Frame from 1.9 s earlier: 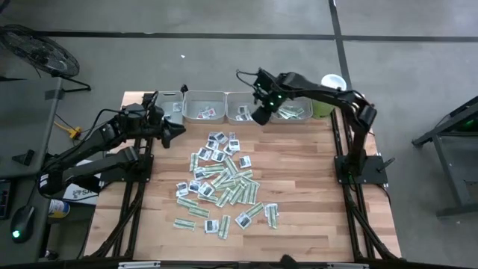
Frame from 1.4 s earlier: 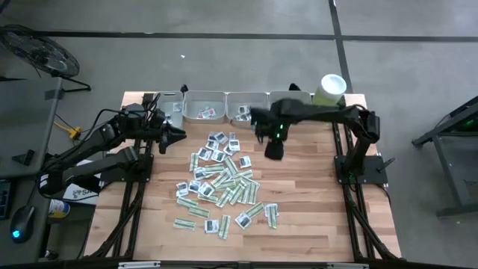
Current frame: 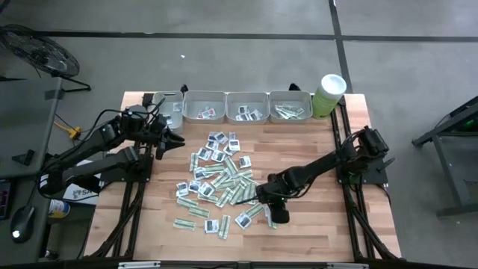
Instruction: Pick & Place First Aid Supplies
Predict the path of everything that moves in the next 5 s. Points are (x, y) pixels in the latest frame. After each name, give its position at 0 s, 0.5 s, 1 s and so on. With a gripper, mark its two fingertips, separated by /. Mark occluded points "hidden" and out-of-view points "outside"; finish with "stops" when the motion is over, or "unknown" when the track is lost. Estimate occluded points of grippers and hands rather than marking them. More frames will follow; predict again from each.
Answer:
green-white bandage strip: (272, 217) (272, 217) (272, 217) (272, 217) (269, 217) (267, 209) (265, 195) (268, 171) stops
robot's right gripper: (271, 209)/(271, 203) (272, 211)/(271, 205) (272, 211)/(271, 205) (273, 207)/(273, 206) (270, 208)/(270, 208) (266, 206)/(266, 206) (263, 194)/(263, 194) (275, 159)/(275, 159) (283, 122)/(283, 122) (272, 155)/(272, 155) (272, 169)/(273, 162)

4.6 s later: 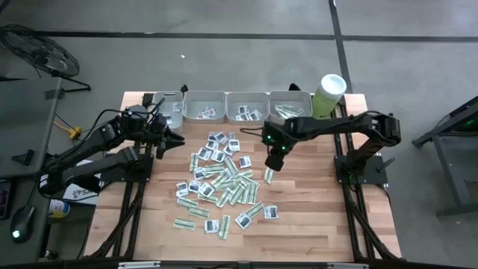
green-white bandage strip: (269, 173) (269, 173) (269, 173) (269, 172) (268, 171) hidden hidden (286, 110) stops
robot's left gripper: (184, 140)/(185, 143) (184, 139)/(185, 143) (184, 138)/(185, 141) (183, 139)/(184, 143) (183, 139)/(184, 143) (183, 140)/(184, 143) (183, 137)/(184, 140) (184, 132)/(186, 135) (183, 127)/(185, 130) (184, 119)/(186, 122) (184, 121)/(186, 124)
robot's right gripper: (272, 158)/(272, 157) (272, 170)/(274, 162) (271, 169)/(272, 162) (272, 172)/(273, 167) (273, 169)/(273, 169) (275, 156)/(275, 156) (287, 120)/(287, 120) (291, 110)/(291, 110) (286, 107)/(288, 107) (283, 105)/(289, 104) (285, 103)/(292, 103)

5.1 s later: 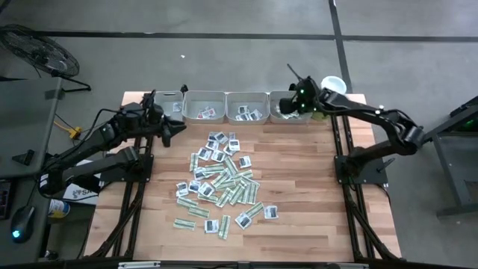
square white wipe packet: (271, 212) (271, 212) (271, 212) (271, 212) (271, 212) (271, 212) (271, 212) (273, 201) (275, 187) (273, 169) (258, 135)
robot's left gripper: (185, 124)/(186, 127) (186, 132)/(187, 136) (186, 136)/(186, 140) (186, 138)/(186, 142) stops
robot's right gripper: (283, 107)/(290, 107) (270, 131)/(276, 129) (273, 176)/(278, 171) (275, 203)/(277, 197) (274, 215)/(275, 207) (274, 212)/(275, 204) (278, 209)/(277, 204) (278, 209)/(278, 208) (282, 203)/(282, 203) (273, 168)/(273, 168) (258, 135)/(258, 135)

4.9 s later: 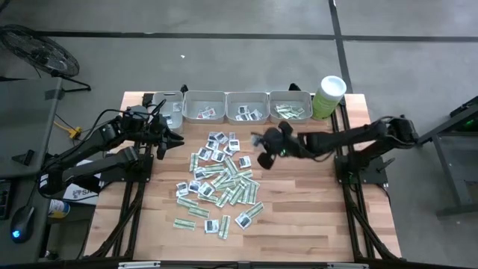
square white wipe packet: (258, 140) (257, 114) (249, 111) (245, 110) stops
robot's right gripper: (259, 141)/(259, 141) (259, 114)/(259, 114) (250, 107)/(250, 107) (250, 109)/(250, 109) (252, 112)/(253, 109) (257, 124)/(260, 120) (266, 159)/(269, 155) (260, 189)/(264, 185) (262, 205)/(266, 202) (260, 205)/(263, 202) (259, 211)/(262, 208)

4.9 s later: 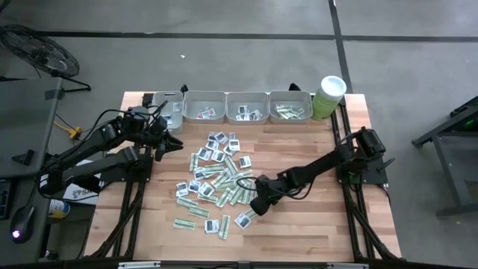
green-white bandage strip: (254, 211) (256, 214) (258, 214) (266, 181) (275, 145) (284, 115) (285, 109) (285, 110) hidden hidden (282, 114)
robot's right gripper: (258, 210)/(262, 207) (264, 210)/(264, 210) (263, 206)/(263, 206) (272, 176)/(272, 176) (282, 141)/(282, 141) (296, 113)/(296, 113) (292, 106)/(292, 106) (288, 106)/(289, 106) (280, 106)/(284, 106) (263, 127)/(266, 126) (257, 159)/(259, 156)

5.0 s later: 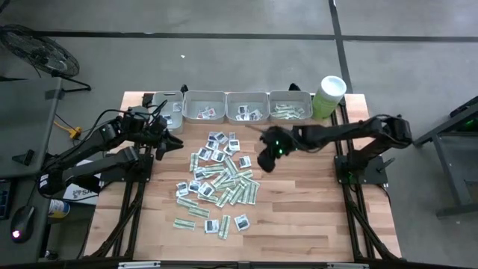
square white wipe packet: (242, 223) (242, 223) (242, 223) (242, 223) (242, 223) (242, 223) (242, 223) (241, 219) (241, 218) (244, 210) hidden
robot's right gripper: (257, 159)/(259, 156) (256, 194)/(256, 189) (247, 214)/(244, 205) (248, 220)/(244, 212) (248, 219)/(245, 210) (245, 223)/(243, 215) (246, 222)/(244, 214) (250, 219)/(250, 215) (250, 217)/(250, 217) (249, 208)/(249, 208) (249, 184)/(249, 184)

